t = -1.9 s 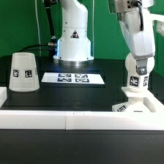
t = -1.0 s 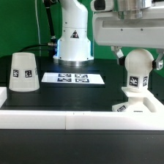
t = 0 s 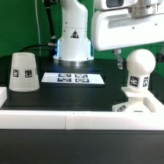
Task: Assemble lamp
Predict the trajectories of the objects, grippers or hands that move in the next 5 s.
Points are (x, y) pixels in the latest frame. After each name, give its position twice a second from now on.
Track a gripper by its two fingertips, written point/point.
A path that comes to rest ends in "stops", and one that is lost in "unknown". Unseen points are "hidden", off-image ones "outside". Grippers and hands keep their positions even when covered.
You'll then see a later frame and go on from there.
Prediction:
white lamp bulb: (140, 70) (140, 70) (138, 70) (136, 70) (136, 70) (134, 70) (134, 70) (135, 70) (136, 70) (137, 70) (139, 70)
white lamp base: (135, 105) (135, 105) (134, 105) (132, 104) (131, 104) (130, 104) (130, 104) (131, 104) (133, 104) (135, 104) (136, 104)
gripper: (126, 67)/(157, 62) (129, 69)/(151, 62) (133, 68)/(144, 60) (135, 71)/(139, 64) (133, 72)/(135, 65) (125, 71)/(137, 66) (122, 70)/(143, 67) (120, 69)/(146, 68) (124, 67)/(151, 70) (125, 67)/(151, 70) (132, 66)/(149, 72)

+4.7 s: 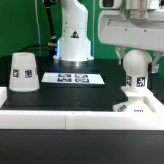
white lamp bulb: (137, 70) (140, 71) (142, 71) (141, 71) stops
gripper: (127, 66)/(150, 71) (135, 65)/(149, 72) (142, 65)/(151, 73) (147, 66)/(143, 73) (144, 65)/(146, 74) (137, 65)/(156, 72) (127, 67)/(159, 69) (124, 69)/(158, 68) (130, 70)/(155, 66) (133, 72)/(146, 65) (140, 72)/(142, 65)

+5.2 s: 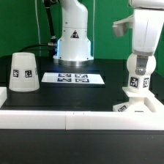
white lamp bulb: (141, 71) (140, 71) (138, 71) (139, 71) (136, 69) (130, 69) stops
white lamp base: (136, 105) (135, 104) (134, 104) (134, 104) (130, 103) (126, 104) stops
gripper: (141, 72)/(141, 65) (139, 72)/(140, 66) (129, 70)/(144, 67) (128, 69)/(149, 67) (121, 66)/(148, 67) (118, 65)/(150, 68) (117, 53)/(148, 54) (82, 48)/(111, 49) (66, 56)/(94, 57) (61, 52)/(87, 53) (38, 45)/(62, 45)

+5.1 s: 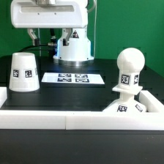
white lamp shade: (24, 72) (24, 72) (24, 72) (24, 72) (25, 72) (31, 69) (57, 56) (79, 43) (91, 36) (116, 19) (130, 35)
gripper: (39, 45)/(64, 45) (32, 47)/(56, 48) (26, 53)/(50, 53) (23, 61)/(47, 61) (31, 61)/(40, 61) (38, 61)/(40, 61) (72, 41)/(73, 41) (88, 30)/(90, 30) (102, 22)/(104, 22) (132, 1)/(134, 1) (146, 19)/(149, 19)

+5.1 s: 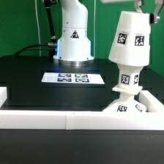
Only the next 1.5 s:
white lamp base: (126, 104) (124, 104) (122, 104) (121, 104)
white lamp shade: (132, 39) (130, 52) (128, 64) (125, 70)
gripper: (148, 22)/(150, 22) (142, 41)/(144, 41) (144, 47)/(146, 47) (126, 44)/(148, 44)

